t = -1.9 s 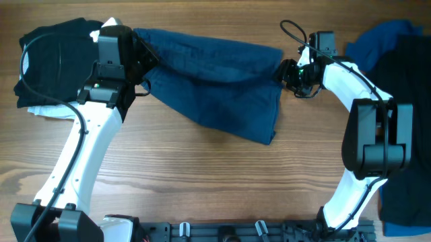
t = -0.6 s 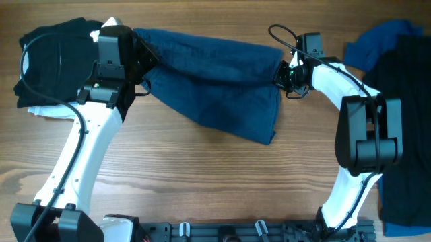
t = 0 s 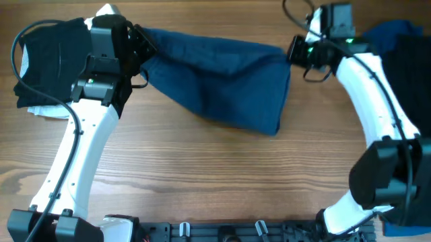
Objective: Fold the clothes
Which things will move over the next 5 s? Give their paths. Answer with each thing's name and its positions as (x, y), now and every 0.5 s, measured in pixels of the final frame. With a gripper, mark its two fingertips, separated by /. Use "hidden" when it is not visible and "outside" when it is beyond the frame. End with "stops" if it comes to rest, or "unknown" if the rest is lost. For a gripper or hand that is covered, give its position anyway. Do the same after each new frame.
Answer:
dark blue shorts: (221, 76) (222, 62) (218, 63) (215, 67) (214, 67) (212, 67) (216, 69) (228, 74) (234, 76) stops
robot's left gripper: (142, 35)/(142, 35) (136, 21)/(136, 21) (141, 34)/(141, 34) (127, 27)/(149, 7) (148, 39)/(148, 39) (151, 50)/(151, 50) (159, 68)/(159, 68) (162, 88)/(162, 88) (195, 58)/(195, 58) (214, 63)/(214, 63) (216, 52)/(216, 52)
robot's right gripper: (289, 54)/(289, 54) (301, 14)/(301, 14) (287, 34)/(287, 34) (284, 31)/(302, 34) (274, 44)/(274, 44) (255, 69)/(255, 69) (264, 84)/(264, 84) (300, 97)/(300, 97) (285, 68)/(285, 68) (275, 80)/(275, 80) (274, 87)/(274, 87)

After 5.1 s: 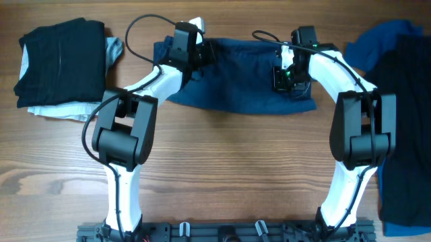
robot's left gripper: (215, 46)/(216, 46) (194, 32)/(196, 31) (169, 22)/(172, 21) (168, 43)/(168, 43) (153, 26)/(153, 26) (172, 80)/(172, 80) (164, 62)/(164, 62) (168, 73)/(168, 73) (131, 73)/(151, 61) (147, 77)/(165, 68) (163, 76)/(172, 73)
robot's right gripper: (274, 88)/(274, 88) (274, 90)/(274, 90) (278, 48)/(279, 48) (288, 59)/(289, 59) (284, 70)/(285, 70) (297, 110)/(297, 110) (303, 92)/(304, 92) (275, 102)/(276, 102) (275, 86)/(277, 86) (265, 83)/(271, 82) (265, 83)/(271, 82)

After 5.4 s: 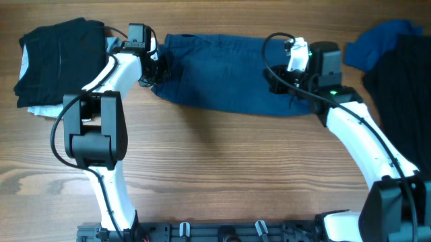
dark blue shorts: (234, 75) (222, 69) (219, 68) (218, 70) (218, 71) (215, 71) (220, 72) (231, 76) (239, 80) (255, 83) (269, 85)
robot's left gripper: (166, 76)/(166, 76) (158, 55)/(159, 54) (158, 50)/(159, 50) (165, 51)/(166, 50) (165, 52)/(166, 52) (164, 50)/(166, 49) (175, 52)/(178, 52) (185, 53)/(187, 52) (222, 57)/(225, 57) (265, 63)/(268, 63) (274, 63)/(276, 63)
robot's right gripper: (264, 72)/(264, 72) (228, 94)/(228, 94) (223, 80)/(223, 80) (208, 95)/(208, 95) (211, 81)/(211, 81) (210, 50)/(210, 50) (203, 55)/(203, 55) (283, 37)/(283, 37) (324, 77)/(324, 77) (322, 81)/(322, 81) (309, 90)/(309, 90)

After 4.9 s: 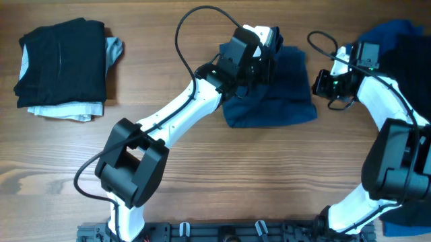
robot's left gripper: (273, 62)/(275, 62) (275, 62)/(276, 63) (279, 59)/(281, 59) (289, 62)/(291, 62) (293, 61)/(294, 61) (299, 66)/(300, 66) (293, 57)/(313, 56) (218, 53)/(228, 48) (222, 68)/(233, 65) (233, 53)/(244, 51) (258, 58)/(261, 58)
robot's right gripper: (313, 88)/(313, 88) (300, 95)/(300, 96) (294, 95)/(295, 95) (294, 95)/(294, 95) (294, 95)/(294, 95) (294, 95)/(294, 95) (298, 96)/(298, 96) (327, 72)/(328, 72) (296, 100)/(297, 100) stops

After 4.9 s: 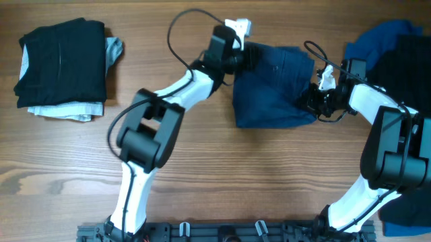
robot's left gripper: (259, 49)/(262, 49) (253, 50)/(255, 50) (245, 75)/(246, 75) (253, 101)/(253, 101) (257, 86)/(258, 86) (253, 109)/(253, 109) (251, 117)/(251, 117) (228, 91)/(249, 92) (228, 89)/(248, 91) (244, 40)/(249, 41) (252, 43)/(253, 43)
robot's right gripper: (296, 104)/(296, 104) (295, 102)/(295, 102) (302, 49)/(302, 49) (289, 65)/(289, 65) (290, 67)/(290, 67) (293, 110)/(293, 110) (297, 117)/(297, 117) (297, 118)/(298, 118) (298, 111)/(302, 113) (328, 90)/(362, 103) (326, 94)/(358, 106)

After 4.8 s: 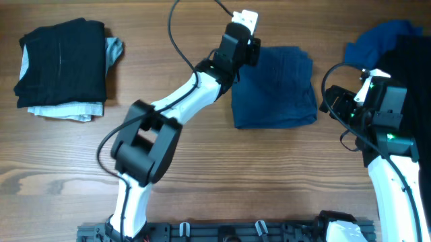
dark blue shorts: (273, 87) (273, 87) (265, 113) (264, 114) (264, 114) (272, 120) (283, 130) (282, 130) (282, 130) (282, 130) (254, 99)
robot's left gripper: (252, 35)/(252, 35) (245, 58)/(246, 59) (223, 117)/(230, 118) (227, 70)/(251, 78) (223, 73)/(229, 75) (220, 104)/(225, 105) (239, 169)/(245, 170) (240, 71)/(261, 88) (251, 87)/(265, 111) (252, 107)/(252, 107) (191, 86)/(201, 82)

